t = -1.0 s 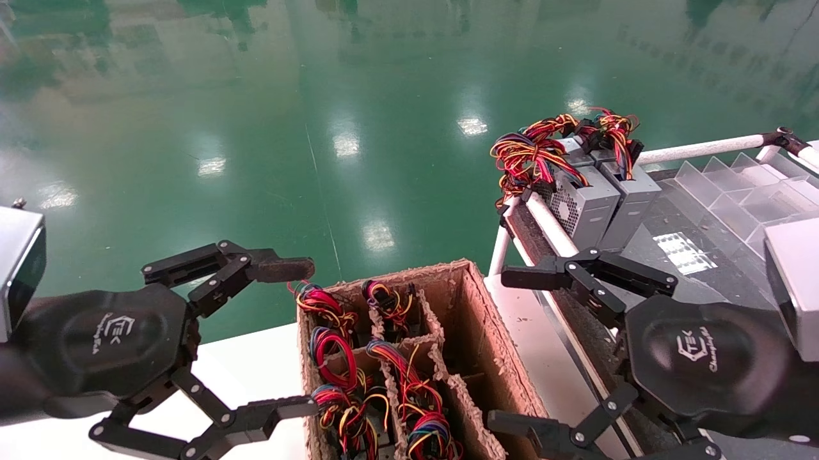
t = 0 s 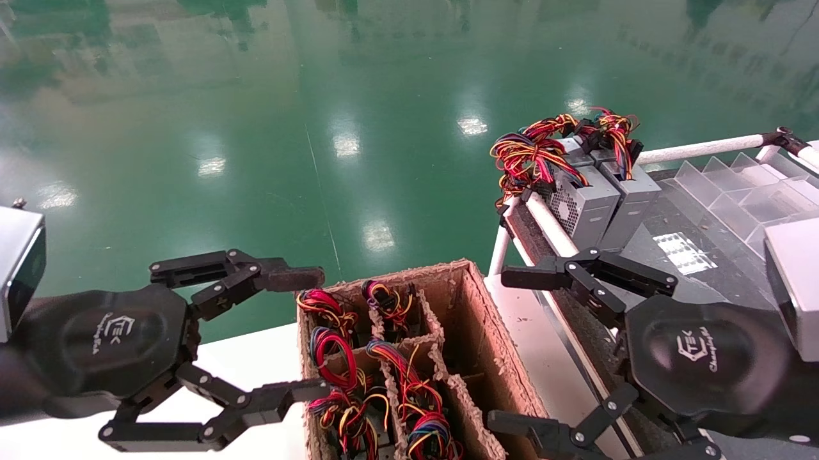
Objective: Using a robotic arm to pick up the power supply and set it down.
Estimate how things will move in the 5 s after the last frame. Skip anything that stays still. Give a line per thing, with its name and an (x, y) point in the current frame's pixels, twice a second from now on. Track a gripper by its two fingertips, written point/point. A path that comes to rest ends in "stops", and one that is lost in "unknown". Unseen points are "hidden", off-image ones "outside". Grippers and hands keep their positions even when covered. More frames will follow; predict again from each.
gray power supply with colored cables: (431, 442) (431, 442) (431, 442) (431, 442) (431, 442) (431, 442) (431, 442) (430, 445) (430, 445) (460, 397) (536, 281)
robot's left gripper: (319, 396)/(321, 275) (333, 365)/(333, 296) (339, 339)/(339, 318) (339, 332)/(339, 325) (339, 341)/(338, 316) (331, 371)/(331, 292) (316, 399)/(319, 273) (310, 409)/(314, 268) stops
robot's right gripper: (494, 419)/(501, 303) (494, 419)/(501, 303) (498, 395)/(508, 294) (493, 425)/(503, 346) outside/(468, 403) outside/(446, 416) outside/(434, 427) (428, 456)/(430, 442) (426, 441)/(426, 434) (451, 371)/(452, 364) (576, 179)/(579, 173)

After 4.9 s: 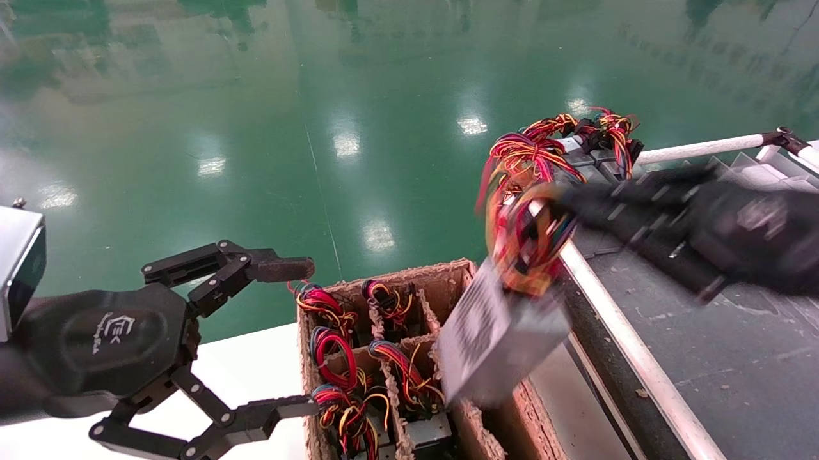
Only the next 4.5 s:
gray power supply with colored cables: (509, 304) (645, 187) (687, 244) (645, 234) (616, 228) (611, 227) (611, 228) (610, 230) stops
robot's right gripper: (545, 216)/(547, 210) (684, 114)/(688, 109) (708, 163)/(711, 159) (653, 171)/(656, 168) (619, 162)/(622, 158) (615, 168)/(619, 164) (625, 168)/(636, 158) (633, 171)/(659, 146) (648, 176)/(685, 144) (675, 116)/(716, 86)

